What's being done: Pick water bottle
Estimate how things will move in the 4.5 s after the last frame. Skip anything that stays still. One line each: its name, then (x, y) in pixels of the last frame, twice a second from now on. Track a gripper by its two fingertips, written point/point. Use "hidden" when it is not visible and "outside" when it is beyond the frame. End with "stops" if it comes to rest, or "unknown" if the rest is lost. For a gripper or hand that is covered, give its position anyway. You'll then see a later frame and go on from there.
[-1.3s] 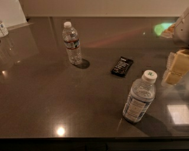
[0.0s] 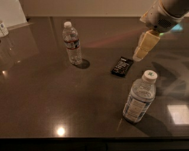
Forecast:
clear water bottle with red-edged label: (73, 45) (73, 45) (73, 45) (73, 45) (73, 45) (73, 45) (73, 45) (73, 44) (75, 37) (77, 30)
robot gripper with yellow fingers: (136, 60)/(137, 52) (121, 53)/(122, 44) (104, 50)/(106, 41) (93, 51)/(96, 40) (82, 52)/(86, 40) (72, 52)/(77, 40) (66, 51)/(71, 40) (67, 46)/(72, 37) (69, 38)/(73, 29) (71, 32)/(74, 23)

